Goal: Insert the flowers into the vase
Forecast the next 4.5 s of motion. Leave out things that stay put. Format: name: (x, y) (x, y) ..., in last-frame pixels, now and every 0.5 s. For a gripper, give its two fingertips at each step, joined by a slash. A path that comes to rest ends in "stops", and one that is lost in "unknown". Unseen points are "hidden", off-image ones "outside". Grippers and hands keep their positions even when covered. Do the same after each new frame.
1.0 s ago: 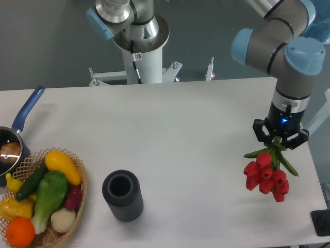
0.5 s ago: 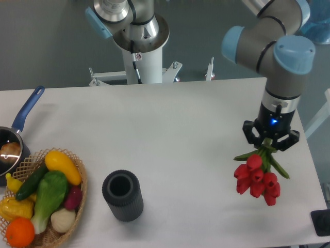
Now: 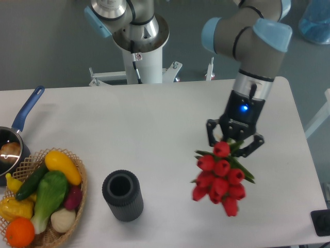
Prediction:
red tulip bouquet: (221, 177) (179, 146) (141, 143) (123, 156) (121, 164) (120, 172) (116, 179) (111, 185) stops
gripper: (219, 166)/(219, 166) (175, 151)/(175, 151) (135, 156)/(135, 156) (104, 171)/(104, 171) (89, 171)/(89, 171) (114, 180)/(114, 180) (114, 188)/(110, 180) (125, 198)/(108, 165) (133, 196)/(115, 165) (170, 187)/(148, 161)

